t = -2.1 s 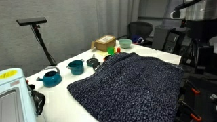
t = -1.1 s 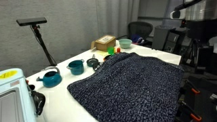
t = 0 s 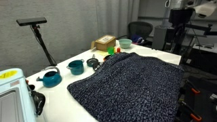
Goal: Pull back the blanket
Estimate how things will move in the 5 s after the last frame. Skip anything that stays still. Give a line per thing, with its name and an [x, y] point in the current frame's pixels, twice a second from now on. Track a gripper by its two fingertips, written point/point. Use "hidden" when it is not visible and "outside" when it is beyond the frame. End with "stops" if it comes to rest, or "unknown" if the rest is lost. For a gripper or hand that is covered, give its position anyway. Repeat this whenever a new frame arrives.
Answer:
gripper: [176, 43]/[168, 49] [174, 42]/[167, 47] [168, 40]/[159, 45] [162, 40]/[153, 43] [160, 43]/[151, 46] [159, 43]/[151, 46] [158, 46]/[150, 48] [159, 52]/[152, 54] [160, 58]/[153, 60] [159, 58]/[154, 57] [159, 60]/[154, 59]

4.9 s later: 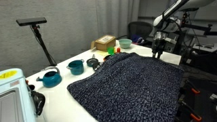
dark blue knitted blanket: [132, 89] [132, 89] [132, 89] [131, 89] [131, 89] [130, 87] [128, 87] [127, 89] [126, 91] stops
gripper: [159, 59]/[154, 59] [158, 60]/[154, 59] [158, 61]/[154, 60] [157, 62]/[155, 62] [153, 60]/[153, 60] [148, 45]/[147, 46] [139, 45]/[138, 45] [130, 52]/[129, 53] [125, 71]/[124, 72] [116, 88]/[115, 89] [110, 99]/[108, 100]

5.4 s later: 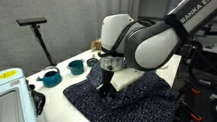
gripper: [111, 97]/[104, 102] [114, 88]/[100, 96] [123, 60]/[111, 63] [149, 40]/[138, 44] [149, 40]/[141, 42] [143, 48]/[135, 48] [143, 48]/[135, 48] [144, 50]/[136, 50] [147, 53]/[140, 54] [147, 60]/[142, 60] [147, 65]/[144, 65]

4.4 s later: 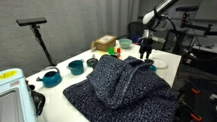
gripper: [147, 59]/[142, 59] [148, 64]/[144, 64] [143, 65]/[142, 65] [136, 64]/[135, 64] [128, 64]/[128, 65] [131, 83]/[132, 84] [134, 92]/[134, 93] [134, 84]/[136, 91] [136, 54]/[133, 60] [147, 49]/[140, 51] [152, 61]/[146, 62]

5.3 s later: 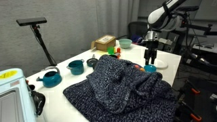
gripper: [152, 64]/[147, 65] [155, 68]/[150, 69] [147, 69]/[142, 68] [147, 73]/[141, 71] [145, 76]/[142, 75] [143, 67]/[143, 67] [130, 57]/[130, 57] [108, 54]/[108, 54] [92, 54]/[92, 54] [95, 58]/[90, 58] [120, 55]/[113, 57]

